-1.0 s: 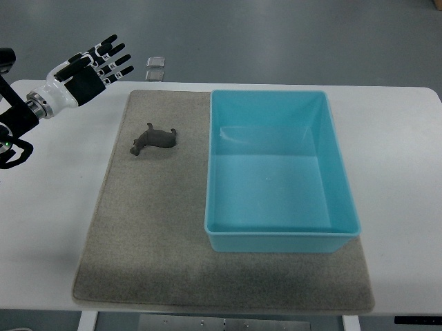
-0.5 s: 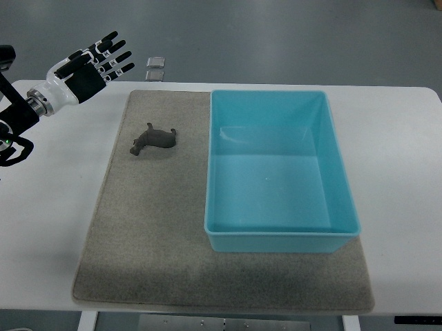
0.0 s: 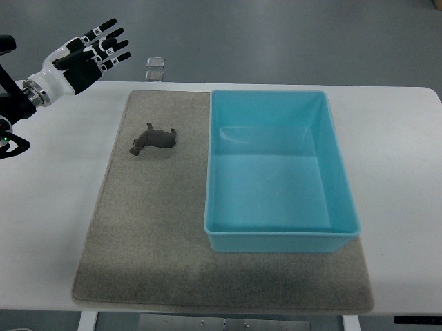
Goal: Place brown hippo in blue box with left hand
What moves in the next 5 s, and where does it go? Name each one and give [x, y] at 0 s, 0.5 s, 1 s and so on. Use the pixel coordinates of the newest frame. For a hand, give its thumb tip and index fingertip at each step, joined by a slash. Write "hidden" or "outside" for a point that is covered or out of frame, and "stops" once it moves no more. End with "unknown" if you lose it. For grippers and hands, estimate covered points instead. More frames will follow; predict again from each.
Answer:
brown toy hippo: [155, 139] [155, 139] [155, 139] [155, 139] [155, 139] [155, 139] [155, 139] [155, 139] [156, 138] [157, 133] [156, 107]
left robot hand: [116, 41]/[115, 20] [130, 70]/[131, 30] [139, 104]/[150, 57] [138, 131]/[160, 86] [145, 147]/[169, 104] [153, 153]/[177, 111] [155, 153]/[175, 122] [156, 149]/[172, 131] [158, 146]/[171, 132] [160, 141]/[171, 128] [160, 116]/[171, 101]

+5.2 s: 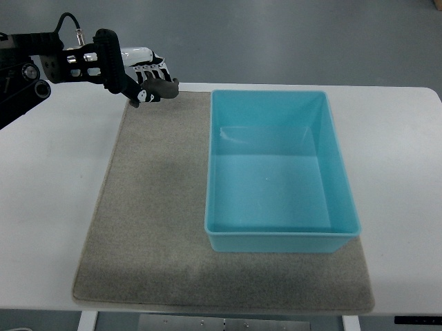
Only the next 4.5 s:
brown toy hippo: [156, 90] [206, 80] [245, 124] [269, 146] [276, 150] stops
left robot hand: [160, 99]/[171, 83] [207, 92]/[226, 74] [244, 135]/[262, 119] [254, 153]/[282, 117] [254, 130]/[280, 72] [219, 71]/[223, 20] [165, 45]/[161, 15] [124, 44]/[122, 31] [115, 40]/[114, 29] [116, 44]/[115, 33]

